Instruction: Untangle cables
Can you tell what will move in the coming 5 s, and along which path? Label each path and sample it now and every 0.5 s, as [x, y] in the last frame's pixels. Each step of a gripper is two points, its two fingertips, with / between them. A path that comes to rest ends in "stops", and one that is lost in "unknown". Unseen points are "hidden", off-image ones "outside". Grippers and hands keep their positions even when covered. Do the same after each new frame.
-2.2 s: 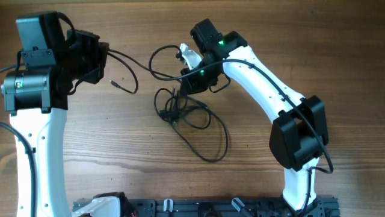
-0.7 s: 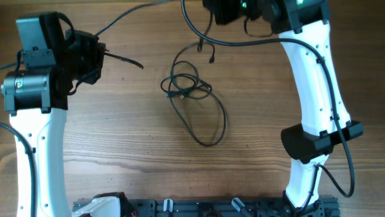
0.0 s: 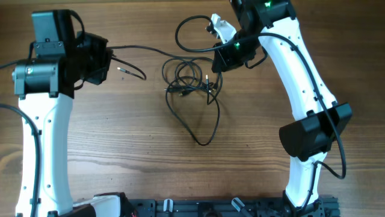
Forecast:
black USB cable: [168, 65] [175, 55] [178, 45] [243, 40] [318, 36] [333, 34] [340, 34] [339, 38] stops
robot's left gripper: [112, 53]/[112, 52] [148, 33]/[148, 33] [153, 37]/[154, 36] [139, 49]/[157, 26] [136, 51]/[155, 27] [136, 51]/[155, 28] [137, 51]/[155, 28] [136, 51]/[155, 28] [128, 61]/[149, 37] [112, 77]/[133, 53] [112, 78]/[133, 55]
robot's right gripper: [214, 69]/[214, 69] [205, 53]/[205, 53] [204, 45]/[204, 45] outside outside outside [363, 22]/[369, 27] [332, 20]/[356, 34] [282, 4]/[304, 10] [212, 68]/[237, 69] [195, 79]/[212, 87]

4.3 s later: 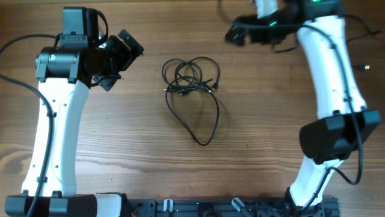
black USB cable: [190, 76] [190, 76] [189, 76] [192, 69] [212, 39] [214, 43] [218, 51] [222, 58] [235, 51] [250, 41] [265, 31]
black USB cable: [192, 101] [192, 101] [192, 101] [197, 96] [206, 71] [208, 74] [212, 81] [216, 88] [214, 88] [212, 86] [209, 84]
robot's left gripper: [120, 73]/[141, 48] [112, 78]/[133, 55] [112, 79]/[133, 55] [112, 79]/[133, 55] [114, 76]/[135, 55] [163, 64]/[185, 51] [184, 54]/[202, 43] [208, 55]/[222, 48] [197, 63]/[200, 61] [193, 67]/[197, 65] [184, 69]/[194, 63]
robot's right gripper: [226, 40]/[250, 39] [202, 74]/[224, 82] [197, 80]/[200, 82] [197, 60]/[197, 60] [219, 27]/[219, 27] [222, 26]/[222, 26] [223, 26]/[223, 26] [223, 29]/[224, 29] outside outside outside

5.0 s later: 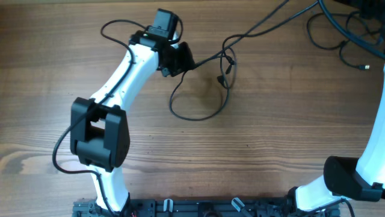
black USB cable: [265, 31] [254, 45] [242, 58] [222, 45] [260, 29] [285, 51] [265, 83] [280, 78] [312, 63] [324, 69] [337, 75]
black USB cable: [209, 84] [212, 88] [215, 91] [216, 85] [217, 80] [219, 85] [219, 90] stops
robot's left gripper: [184, 69]/[194, 63] [159, 53]/[177, 35] [158, 55]/[176, 38] [157, 59]/[176, 41] [157, 59]/[175, 42] [156, 60]/[175, 42] [156, 60]/[174, 43] [155, 61]/[174, 44] stops
robot's right gripper: outside outside [263, 37]/[263, 37] outside outside outside [268, 37]/[268, 37] [268, 43]/[269, 43] outside outside [362, 59]/[376, 73]

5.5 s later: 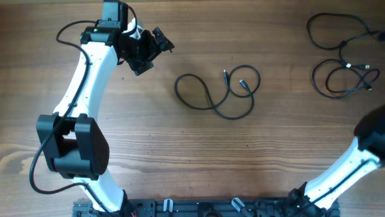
black USB cable: [219, 92] [219, 92] [219, 92] [221, 90] [226, 86] [245, 75] [287, 54] [308, 41] [315, 43] [322, 43] [328, 46]
robot's left gripper: [154, 64]/[173, 46] [151, 64]/[170, 48] [123, 76]/[139, 54] stops
robot's right gripper: [384, 36]/outside [323, 16]/[346, 30] [223, 78]/[240, 68] [209, 111]/[218, 94] [214, 101]/[214, 100] [230, 49]/[230, 49] [329, 8]/[329, 8] outside [333, 20]/[333, 20] [299, 43]/[328, 48] [307, 8]/[342, 13]

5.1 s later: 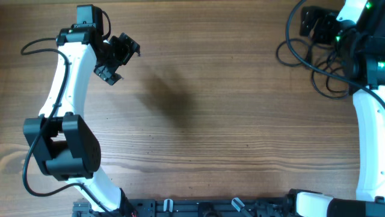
robot's left gripper: [122, 75]/[139, 52] [122, 75]/[139, 52] [122, 75]/[139, 52] [121, 75]/[139, 52] [121, 75]/[139, 52] [121, 75]/[139, 52] [121, 75]/[139, 52] [96, 53]/[126, 37] [99, 93]/[133, 95] [104, 109]/[137, 113] [105, 114]/[137, 117]
robot's right gripper: [302, 11]/[336, 15] [288, 35]/[320, 35] [286, 66]/[317, 69] [285, 75]/[323, 66] [277, 109]/[311, 102] [272, 113]/[303, 109] stops

